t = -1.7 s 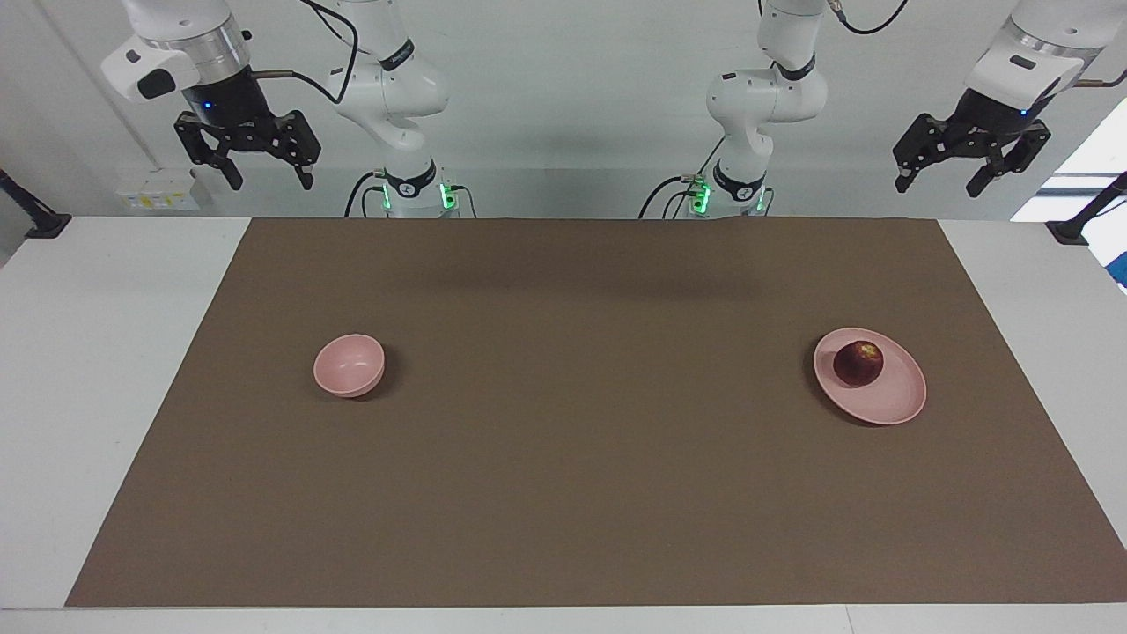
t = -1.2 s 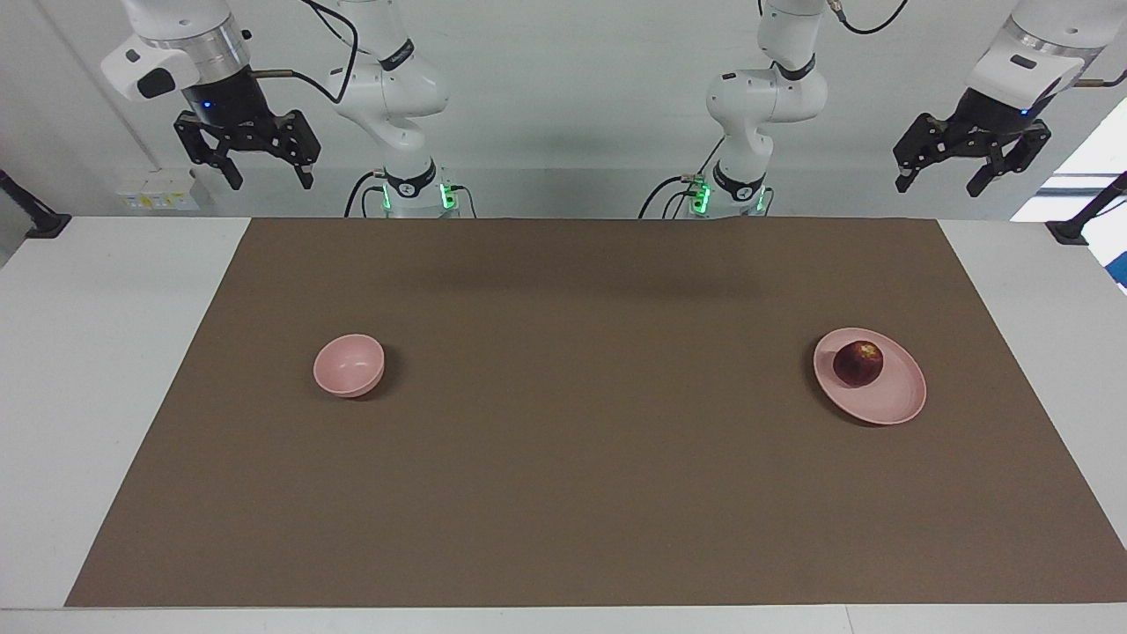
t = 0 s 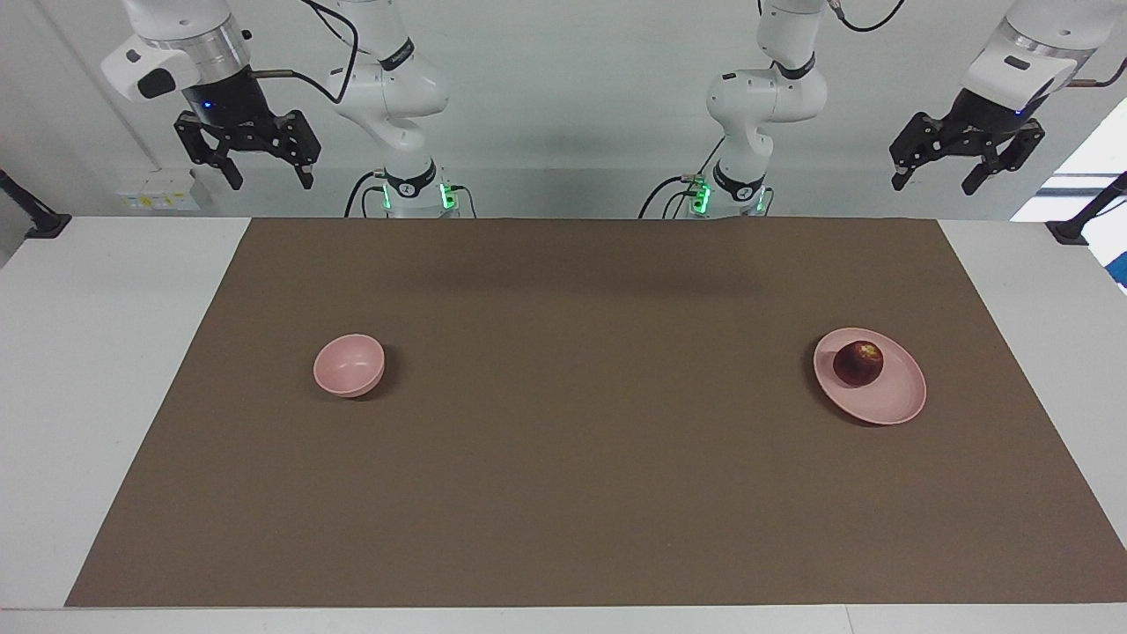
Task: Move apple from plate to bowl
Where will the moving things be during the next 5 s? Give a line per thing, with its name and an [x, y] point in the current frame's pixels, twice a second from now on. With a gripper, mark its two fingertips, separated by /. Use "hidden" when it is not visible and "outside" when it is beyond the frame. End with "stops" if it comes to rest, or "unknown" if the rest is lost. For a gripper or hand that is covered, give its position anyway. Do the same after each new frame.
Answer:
dark red apple: [858, 363] [858, 363] [858, 363] [858, 363] [858, 363] [858, 363] [858, 363] [862, 361] [806, 322] [722, 304] [658, 279]
robot's left gripper: [900, 185]/[966, 189] [895, 208]/[960, 211] [874, 265]/[934, 268] [875, 310]/[933, 317] [858, 346]/[913, 353] [847, 364]/[898, 369] [843, 366]/[886, 368] [852, 364]/[891, 367] [793, 318]/[830, 326] [712, 298]/[743, 310] [649, 272]/[678, 287]
robot's right gripper: [240, 184]/[306, 184] [240, 184]/[306, 184] [239, 184]/[305, 184] [239, 184]/[305, 184] [239, 184]/[305, 184] [238, 184]/[303, 184] [237, 184]/[302, 185] [237, 184]/[302, 184] [247, 186]/[311, 184] [301, 191]/[354, 191] [365, 206]/[404, 215]

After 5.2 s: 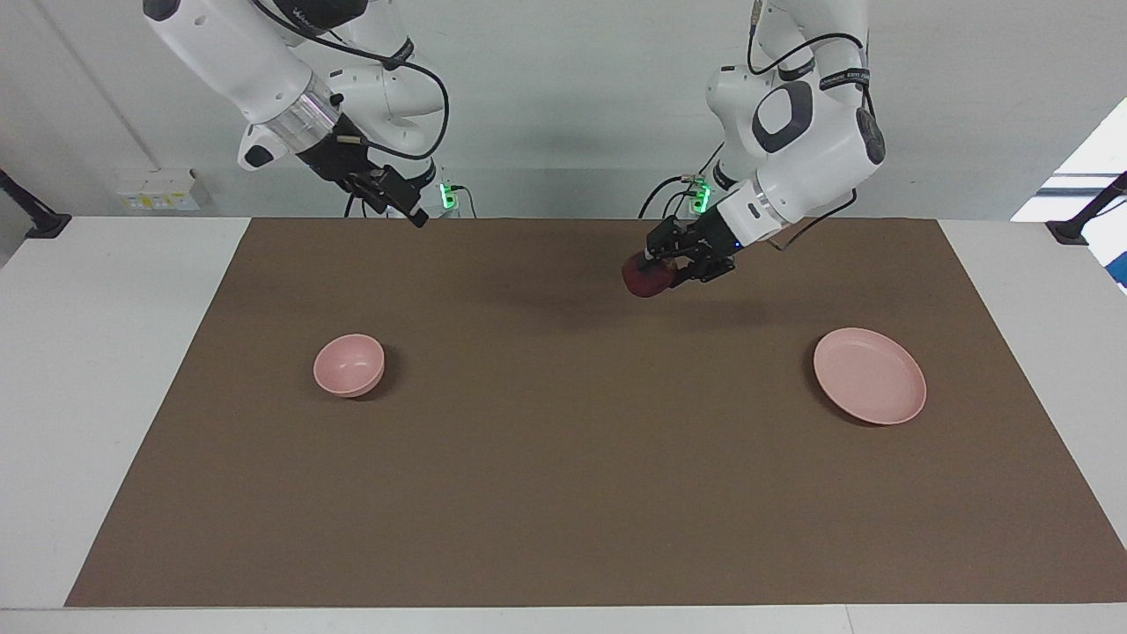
dark red apple: [648, 275] [611, 273] [586, 269] [576, 267] [574, 266] [576, 265] [578, 264] [578, 264] [578, 264] [566, 266] [520, 274]
robot's left gripper: [638, 267]/[666, 283] [606, 263]/[632, 281] [579, 258]/[604, 277] [571, 255]/[596, 275] [570, 255]/[594, 275] [570, 256]/[594, 275] [570, 256]/[594, 274] [570, 256]/[594, 275] [570, 251]/[600, 273] [576, 251]/[612, 274] [619, 265]/[662, 282]
robot's right gripper: [388, 210]/[424, 223] [446, 229]/[474, 250] [489, 243]/[505, 274] [522, 249]/[538, 282] [544, 244]/[562, 277] [557, 254]/[576, 287] [564, 251]/[583, 283] [568, 256]/[584, 282] [568, 256]/[584, 282] [558, 257]/[573, 284] [505, 265]/[525, 286]

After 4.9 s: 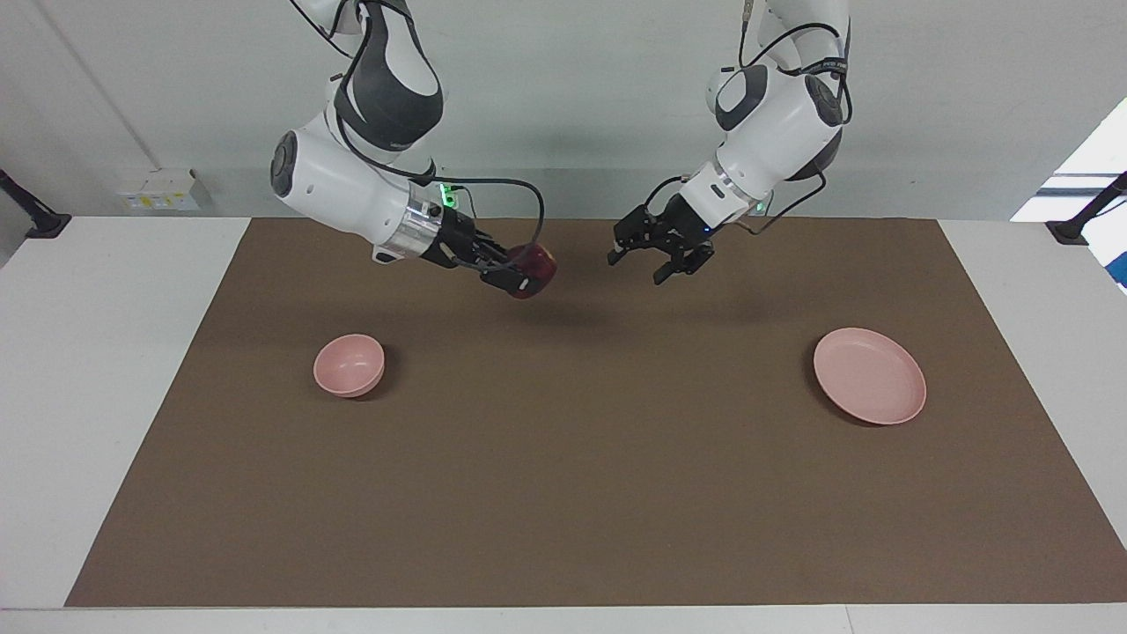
dark red apple: [530, 271] [435, 297] [364, 333] [342, 354] [343, 360] stops
robot's left gripper: [611, 262]/[653, 280] [675, 286]/[725, 297] [732, 286]/[789, 293] [790, 241]/[854, 247] [840, 208]/[907, 213] [875, 192]/[943, 197] [880, 188]/[948, 193] [895, 186]/[964, 190] stops
robot's right gripper: [517, 264]/[536, 286] [422, 291]/[457, 299] [332, 341]/[374, 337] [320, 356]/[362, 350] [323, 361]/[365, 355] [327, 366]/[368, 360] [329, 368]/[370, 363] [332, 369]/[372, 364] [333, 370]/[373, 365] [323, 370]/[373, 364] [303, 345]/[358, 340]

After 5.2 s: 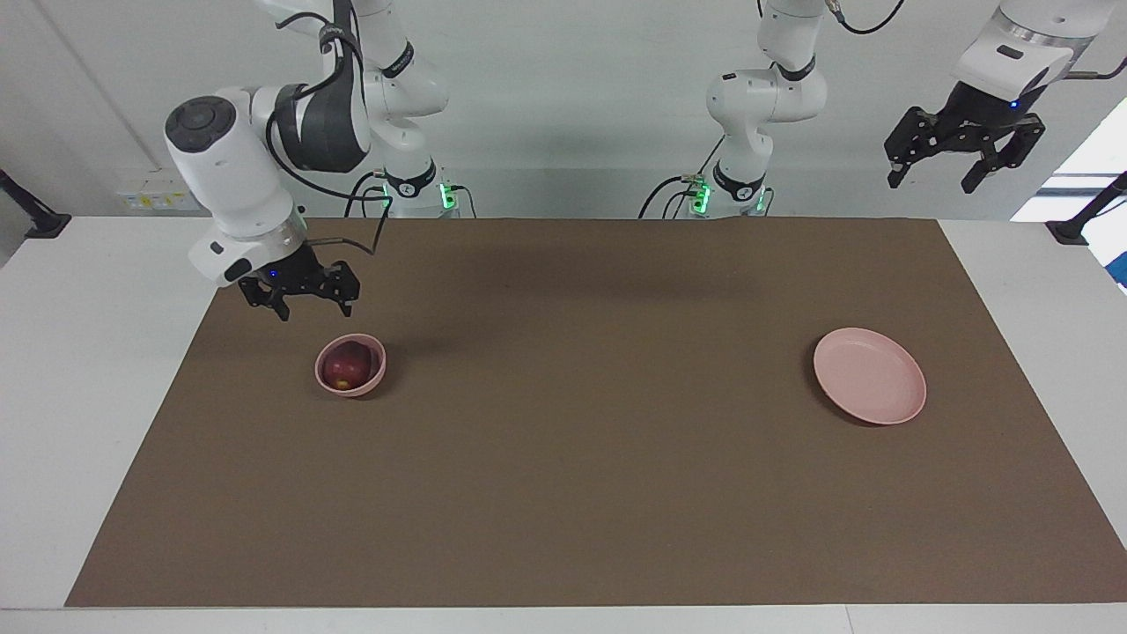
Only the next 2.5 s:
robot's right gripper: [289, 317]/[346, 313] [256, 245]/[318, 243] [211, 206]/[274, 205] [195, 193]/[262, 192] [200, 195]/[268, 192] [209, 195]/[277, 193]

